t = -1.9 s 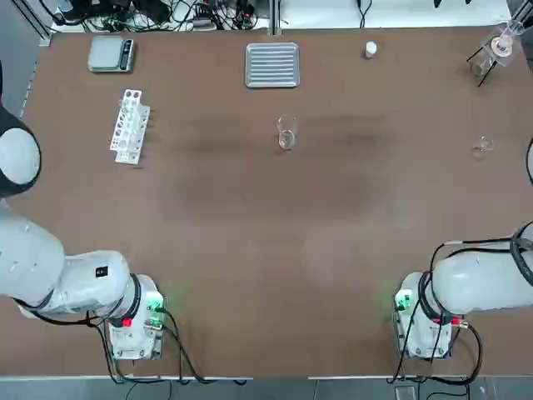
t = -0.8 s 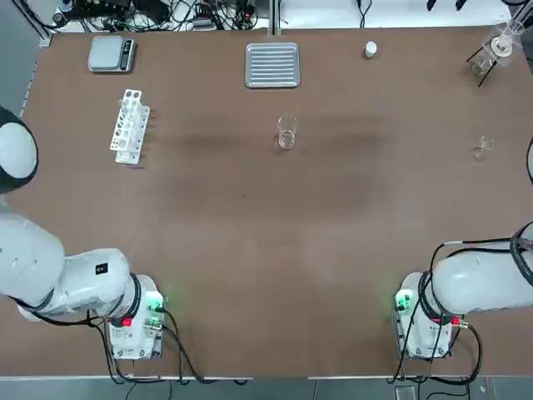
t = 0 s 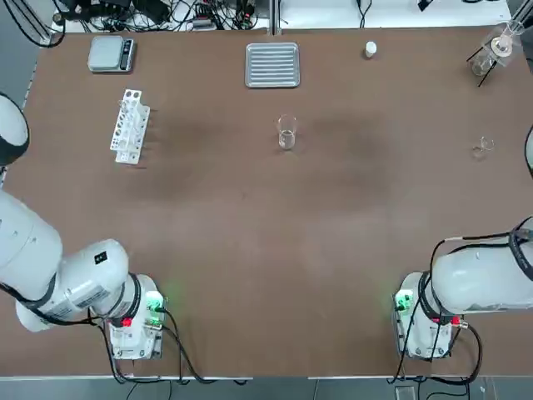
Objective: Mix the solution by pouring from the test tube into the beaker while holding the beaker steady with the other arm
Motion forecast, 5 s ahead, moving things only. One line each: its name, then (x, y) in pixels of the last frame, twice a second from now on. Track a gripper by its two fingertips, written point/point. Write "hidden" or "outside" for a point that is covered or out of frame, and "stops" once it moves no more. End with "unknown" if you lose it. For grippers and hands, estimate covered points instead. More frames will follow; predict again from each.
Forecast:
left gripper: (89, 18)/(97, 2) (88, 40)/(97, 16) (99, 74)/(107, 52) (110, 99)/(118, 76) (118, 115)/(127, 90) (122, 119)/(129, 99) (124, 120)/(129, 104) (125, 121)/(129, 107) (126, 121)/(129, 109) (127, 119)/(130, 110) (128, 117)/(130, 109)
right gripper: (414, 0)/(421, 10) (406, 5)/(405, 28) (378, 13)/(376, 41) (351, 43)/(350, 68) (332, 72)/(330, 96) (317, 90)/(316, 114) (310, 105)/(310, 130) (306, 113)/(305, 138) (302, 117)/(301, 141) stops

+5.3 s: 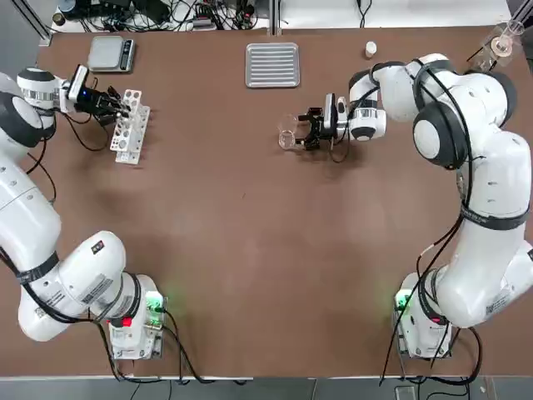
clear glass test tube: (128, 111) (128, 110) (126, 108) (125, 107) (123, 104) (120, 102) (117, 99) (115, 96) (119, 91) (137, 86) (155, 80)
left gripper: (129, 116)/(130, 109) (127, 113)/(129, 106) (125, 108)/(127, 102) (125, 107)/(126, 100) (121, 104)/(123, 98) (117, 101)/(119, 95) (114, 98)/(116, 91) (112, 93)/(115, 86) (116, 87)/(119, 79) (133, 79)/(136, 73) (153, 73)/(156, 66)
right gripper: (297, 118)/(295, 142) (296, 120)/(293, 144) (294, 122)/(292, 146) (292, 122)/(290, 146) (291, 123)/(288, 146) stops

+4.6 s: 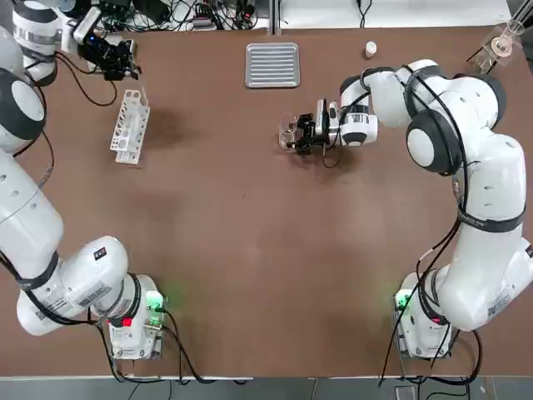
clear glass test tube: (142, 86) (158, 78) (176, 76) (197, 77) (219, 85) (239, 93) (251, 99) (261, 106) (266, 111) (267, 114) (269, 116)
left gripper: (138, 78)/(141, 72) (157, 72)/(160, 64) (178, 70)/(182, 62) (202, 73)/(206, 67) (225, 84)/(229, 77) (246, 92)/(249, 85) (259, 99)/(262, 93) (269, 107)/(271, 101) (273, 113)/(274, 106) (273, 116)/(274, 109) (273, 119)/(274, 112)

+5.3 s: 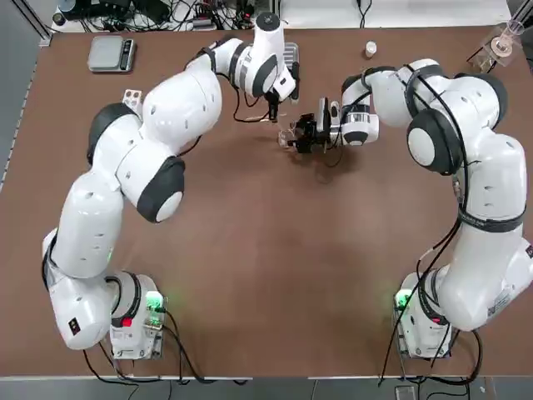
clear glass test tube: (270, 118) (267, 115) (265, 111) (264, 108) (262, 106) (262, 105) (261, 105) (261, 106) (262, 108) (263, 108) (264, 104)

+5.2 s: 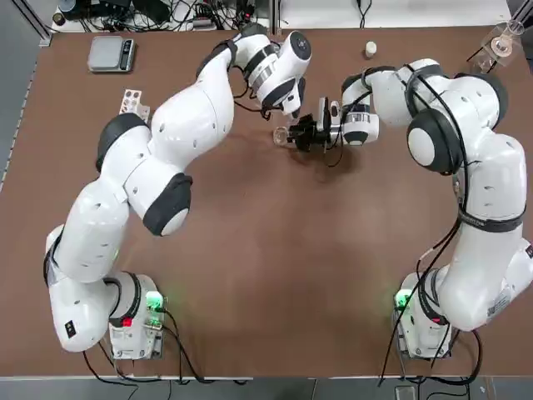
clear glass test tube: (265, 102) (266, 102) (266, 94) (245, 54) (204, 41) (166, 45) (147, 60) (132, 76) (121, 83) (120, 87) (121, 94)
left gripper: (266, 119)/(272, 112) (267, 119)/(273, 112) (267, 109)/(273, 103) (243, 71)/(246, 63) (208, 46)/(211, 39) (171, 46)/(174, 38) (148, 58)/(152, 50) (129, 71)/(133, 65) (116, 79)/(119, 71) (115, 83)/(118, 76) (116, 91)/(119, 84)
right gripper: (289, 127)/(287, 140) (289, 127)/(287, 140) (289, 127)/(287, 140) (290, 125)/(287, 141) (294, 113)/(291, 132) (303, 99)/(300, 118) (317, 86)/(314, 105) (325, 73)/(322, 92) (336, 52)/(331, 72) (347, 32)/(340, 50) (357, 18)/(349, 36)

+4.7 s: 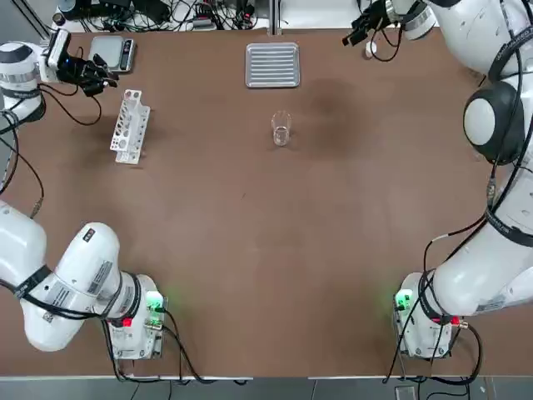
clear glass test tube: (121, 89) (121, 97) (120, 100) (123, 103) (125, 106) (127, 108) stops
left gripper: (116, 85)/(118, 78) (116, 95)/(119, 88) (115, 99)/(117, 92) (119, 102)/(122, 94) (122, 105)/(125, 97) (125, 108)/(127, 101) (126, 112)/(129, 104) stops
right gripper: (351, 25)/(343, 42) (361, 14)/(352, 32) (360, 0)/(357, 17) (375, 0)/(375, 14) (393, 1)/(400, 9) (413, 4)/(430, 3) (440, 6)/(466, 0) (449, 7)/(481, 8) (437, 12)/(470, 12) stops

